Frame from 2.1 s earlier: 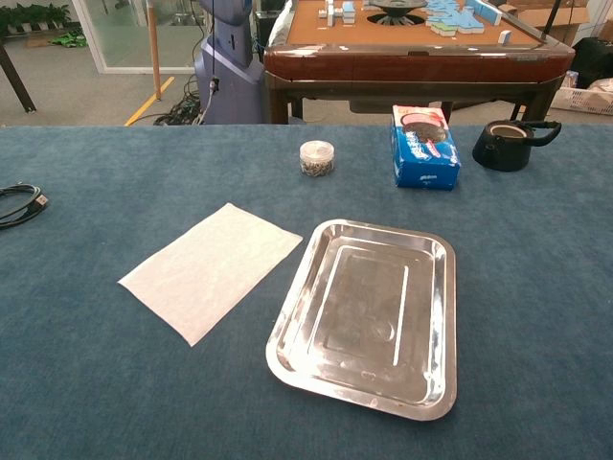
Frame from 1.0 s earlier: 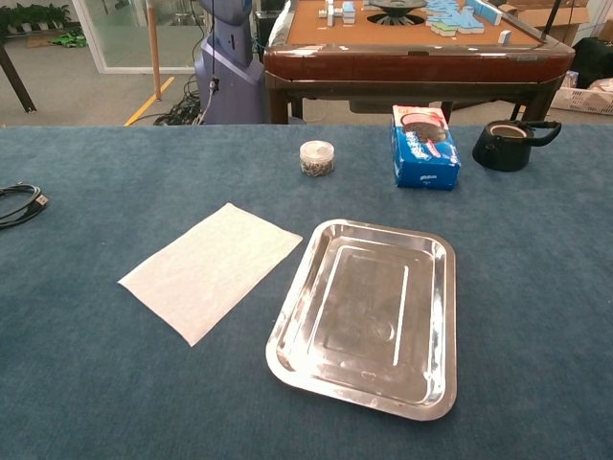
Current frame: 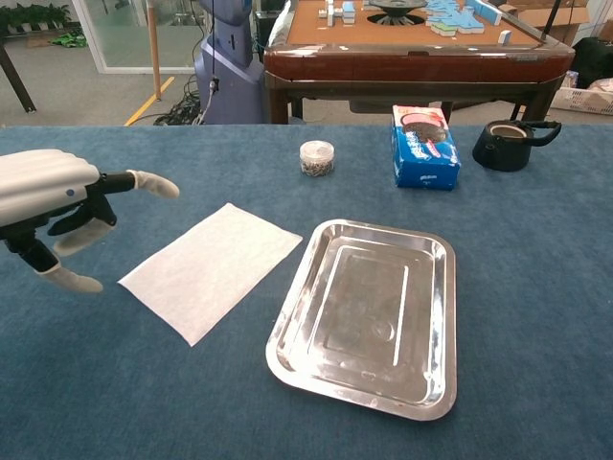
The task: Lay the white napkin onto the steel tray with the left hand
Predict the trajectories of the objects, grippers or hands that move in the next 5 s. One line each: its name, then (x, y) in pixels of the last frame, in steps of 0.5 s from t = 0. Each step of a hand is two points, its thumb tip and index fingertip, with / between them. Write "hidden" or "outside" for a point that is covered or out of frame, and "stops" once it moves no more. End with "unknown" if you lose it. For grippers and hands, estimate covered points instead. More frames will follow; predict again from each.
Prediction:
left robot hand: (100, 287)/(177, 193) (114, 304)/(166, 246) (123, 315)/(160, 270) (130, 315)/(162, 276) (133, 314)/(159, 282) (134, 316)/(158, 287) (136, 319)/(161, 290) (140, 321)/(165, 292) (144, 319)/(183, 274) (145, 321)/(186, 274) (153, 320)/(194, 273)

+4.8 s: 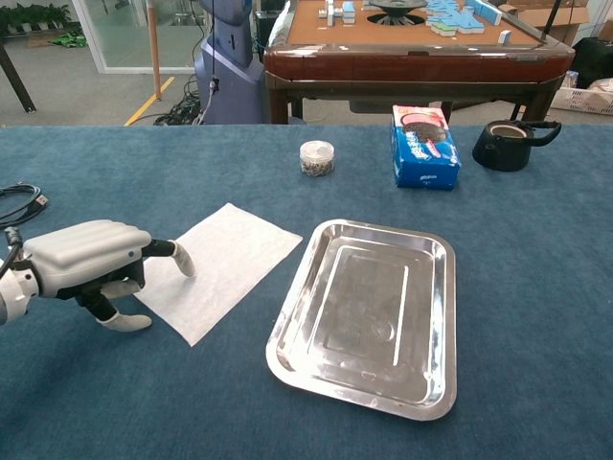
white napkin: (208, 268) (208, 268) (212, 266) (215, 265) (219, 260) (217, 257) (216, 258) (212, 260) (219, 256) (235, 256) (259, 276)
left robot hand: (149, 321)/(191, 274) (159, 319)/(199, 272) (167, 318)/(202, 274) (172, 319)/(204, 281) (178, 306)/(204, 284) (178, 296)/(202, 283) (178, 292)/(192, 290) (175, 291)/(184, 294) (182, 275)/(190, 281) (201, 260)/(209, 268) (226, 278)/(236, 287)

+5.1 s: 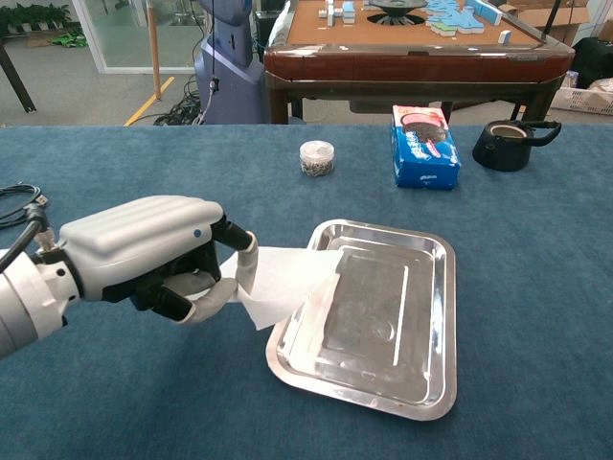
white napkin: (264, 281) (293, 284) (326, 306) (351, 328) (358, 315) (366, 312) (367, 301) stops
left robot hand: (232, 284)/(241, 292) (276, 289)/(285, 300) (305, 306)/(315, 317) (316, 320)/(326, 332) (310, 323)/(319, 333) (324, 335)/(338, 336) (325, 355)/(359, 325) (304, 334)/(337, 326) (283, 328)/(321, 321) (295, 329)/(330, 322) (298, 338)/(330, 331)

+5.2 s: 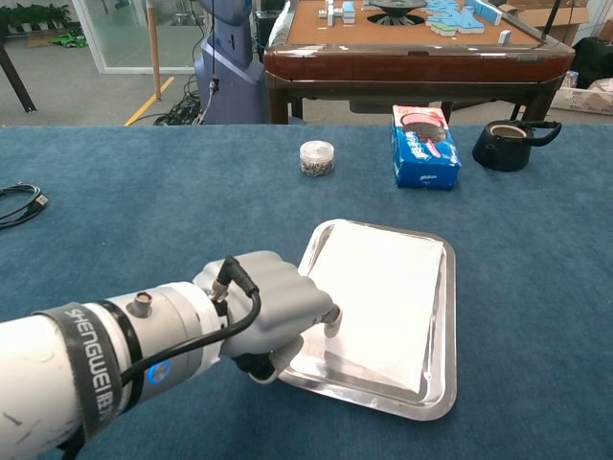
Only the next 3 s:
left robot hand: (299, 341)/(330, 334) (302, 360)/(333, 351) (305, 355)/(337, 346) (239, 268)/(282, 258) (98, 204)/(150, 190) outside outside

